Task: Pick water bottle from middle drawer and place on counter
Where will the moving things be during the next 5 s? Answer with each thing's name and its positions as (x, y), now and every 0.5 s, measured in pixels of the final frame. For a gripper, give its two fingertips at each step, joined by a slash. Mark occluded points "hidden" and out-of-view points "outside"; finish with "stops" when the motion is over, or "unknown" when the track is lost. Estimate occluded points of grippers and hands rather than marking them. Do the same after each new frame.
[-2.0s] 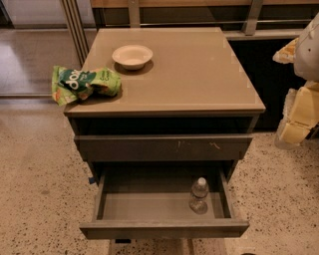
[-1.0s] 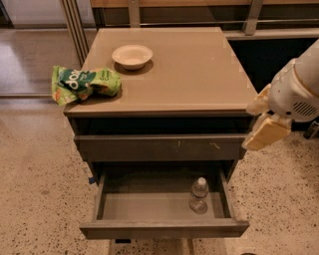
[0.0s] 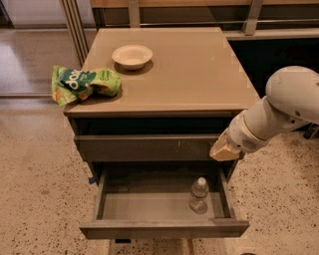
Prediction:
robot gripper: (211, 155)/(217, 144) (216, 168)/(221, 159) (224, 185)/(224, 179) (224, 186)/(225, 179) (223, 188)/(224, 182) (221, 194)/(224, 179) (218, 209)/(227, 168) (214, 214)/(223, 168) (206, 217)/(213, 170) (198, 215)/(203, 172) (190, 207)/(193, 174)

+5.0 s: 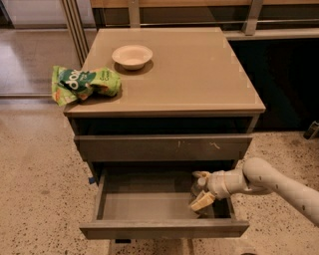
clear plastic water bottle: (199, 196) (198, 196) (197, 197) (197, 195) (195, 188) (191, 161) (191, 122) (189, 112) (183, 82) (182, 82) (185, 77)
robot gripper: (190, 207)/(193, 174) (189, 204)/(191, 178) (187, 200)/(189, 182) (186, 199)/(188, 180) (183, 194)/(186, 174) (178, 167)/(182, 146) (175, 129)/(183, 106) (171, 120)/(180, 94) (163, 91)/(174, 61) (163, 91)/(173, 62) (166, 85)/(177, 57)

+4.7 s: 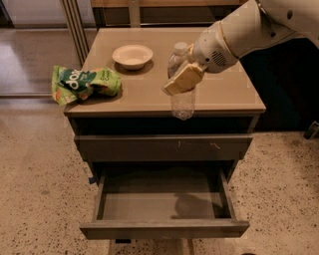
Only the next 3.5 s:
clear plastic water bottle: (182, 82) (186, 74) (191, 68) (195, 66) stops
robot gripper: (163, 91)/(173, 61) (168, 82)/(179, 55) (174, 75)/(184, 49) (179, 70)/(189, 46) stops

